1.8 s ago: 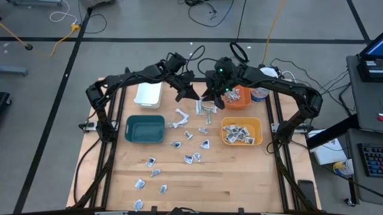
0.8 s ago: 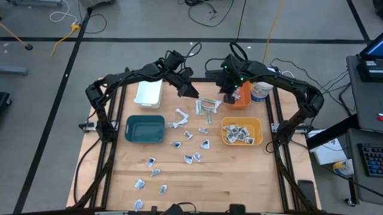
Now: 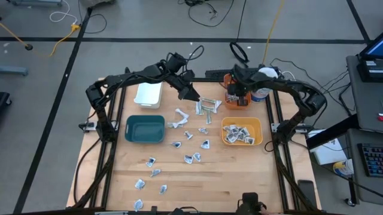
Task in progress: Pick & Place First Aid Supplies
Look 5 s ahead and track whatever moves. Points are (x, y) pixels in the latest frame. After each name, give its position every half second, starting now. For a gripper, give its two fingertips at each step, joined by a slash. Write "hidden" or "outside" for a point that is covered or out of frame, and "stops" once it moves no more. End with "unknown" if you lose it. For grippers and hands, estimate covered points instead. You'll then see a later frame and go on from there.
wrapped bandage strip: (216, 106) (216, 106) (216, 106) (216, 106) (216, 106) (216, 106) (215, 107) (210, 105) (203, 102) (195, 98) (190, 95)
robot's left gripper: (200, 96)/(199, 100) (201, 98)/(200, 102) (201, 98)/(201, 102) (199, 97)/(198, 101) (184, 90)/(184, 96) (176, 87)/(175, 93) (173, 88)/(172, 94) (172, 88)/(172, 94) (170, 85)/(172, 91) (173, 82)/(174, 88) (185, 85)/(183, 94)
robot's right gripper: (236, 89)/(236, 89) (236, 93)/(236, 90) (235, 95)/(234, 88) (227, 96)/(224, 88) (219, 103)/(215, 97) (218, 109)/(214, 103) (218, 108)/(214, 103) (216, 108)/(216, 108) (218, 104)/(218, 104) (198, 96)/(198, 96) (187, 89)/(187, 89)

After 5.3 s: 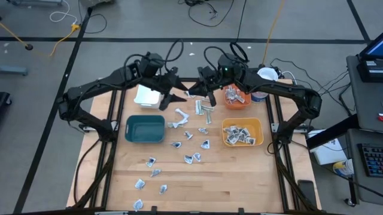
wrapped bandage strip: (187, 93) (187, 93) (171, 91) (156, 90) (150, 90) (151, 91) stops
robot's left gripper: (189, 90)/(187, 99) (189, 94)/(189, 95) (179, 85)/(179, 85) (151, 86)/(151, 86) (149, 85)/(149, 85) (150, 91)/(150, 91) (148, 92)/(155, 94) (172, 69)/(177, 75) (183, 80)/(184, 87) (184, 83)/(185, 90) (185, 85)/(185, 92)
robot's right gripper: (187, 90)/(187, 90) (186, 90)/(186, 90) (190, 77)/(190, 70) (193, 74)/(193, 66) (193, 75)/(194, 66) (194, 76)/(194, 67) (195, 76)/(195, 67) (204, 78)/(205, 71) (211, 88)/(214, 80) (209, 101)/(211, 94) (211, 102)/(213, 96)

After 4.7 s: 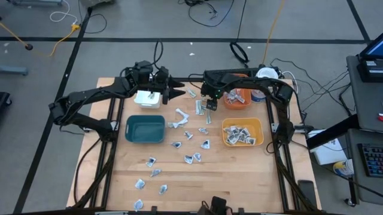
wrapped bandage strip: (208, 100) (208, 100) (206, 95) (200, 94) (193, 94) (187, 94) hidden hidden (151, 88) stops
robot's left gripper: (185, 85)/(185, 92) (185, 85)/(185, 92) (185, 85)/(185, 92) (185, 84)/(185, 92) (188, 88)/(188, 96) (190, 90)/(190, 96) (189, 90)/(189, 91) (163, 83)/(163, 83) (154, 85)/(154, 85) (151, 87)/(157, 89) (173, 83)/(176, 87)
robot's right gripper: (209, 101)/(211, 94) (211, 102)/(212, 96) (210, 97)/(210, 97) (198, 92)/(198, 92) (190, 95)/(190, 95) (190, 96)/(190, 96) (190, 95)/(190, 94) (195, 83)/(196, 76) (195, 83)/(196, 76) (195, 84)/(197, 77) (205, 93)/(207, 86)

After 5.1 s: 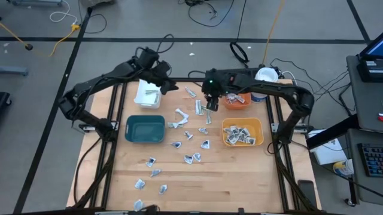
wrapped bandage strip: (200, 107) (200, 107) (200, 107) (200, 107) (201, 104) (202, 101) (197, 93) (189, 84) (186, 84) (186, 86) hidden
wrapped bandage strip: (197, 107) (197, 107) (197, 107) (197, 107) (198, 103) (196, 107) (193, 113) stops
wrapped bandage strip: (208, 108) (208, 108) (208, 108) (207, 108) (207, 107) (203, 115) (200, 124) stops
robot's left gripper: (176, 83)/(178, 87) (181, 82)/(182, 88) (182, 83)/(182, 90) (182, 83)/(182, 90) (182, 83)/(182, 90) (182, 82)/(182, 89) (182, 79)/(183, 86) (184, 75)/(185, 84) (185, 78)/(186, 85) (186, 81)/(186, 81) (164, 74)/(164, 74)
robot's right gripper: (206, 95)/(207, 89) (207, 104)/(208, 99) (208, 107)/(210, 102) (210, 107)/(211, 103) (210, 106)/(210, 106) (212, 98)/(212, 98) (204, 94)/(204, 94) (195, 83)/(195, 83) (191, 86)/(191, 86) (191, 87)/(191, 87) (192, 88)/(193, 83)

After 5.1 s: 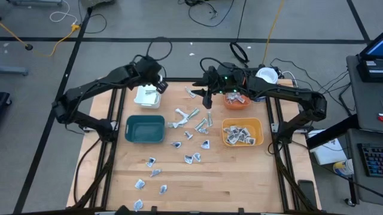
wrapped bandage strip: (209, 119) (209, 119) (209, 119) (209, 119) (209, 119) (209, 119) (209, 119) (209, 120) (207, 119) (204, 112) (196, 102)
robot's left gripper: (159, 75)/(159, 75) (152, 86)/(152, 86) (149, 89)/(152, 90) (152, 92)/(160, 96) (153, 93)/(161, 98) (153, 94)/(161, 99) (152, 94)/(160, 100) (153, 95)/(160, 100) (151, 96)/(159, 101) (153, 95)/(161, 100) (169, 89)/(172, 95)
robot's right gripper: (192, 88)/(193, 82) (192, 88)/(193, 82) (192, 89)/(194, 83) (201, 101)/(200, 92) (211, 111)/(205, 105) (211, 116)/(205, 111) (209, 116)/(205, 113) (210, 118)/(206, 115) (207, 118)/(207, 118) (209, 110)/(209, 110) (196, 101)/(196, 101)

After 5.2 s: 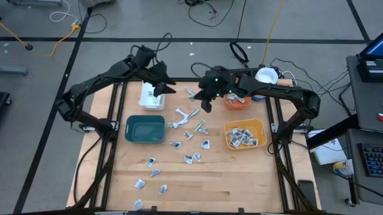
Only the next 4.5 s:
wrapped bandage strip: (192, 98) (187, 94) (186, 94) (187, 94) hidden (152, 89) (153, 93) stops
robot's left gripper: (176, 84)/(176, 92) (188, 85)/(186, 96) (188, 92)/(188, 96) (187, 90)/(187, 90) (164, 77)/(164, 77) (152, 81)/(152, 82) (155, 80)/(160, 83) (160, 86)/(167, 90) stops
robot's right gripper: (194, 95)/(194, 95) (189, 92)/(189, 92) (189, 92)/(189, 92) (189, 93)/(189, 92) (199, 84)/(201, 76) (199, 85)/(201, 77) (200, 86)/(202, 78) (197, 98)/(197, 90) (201, 117)/(199, 110) (202, 126)/(198, 120)

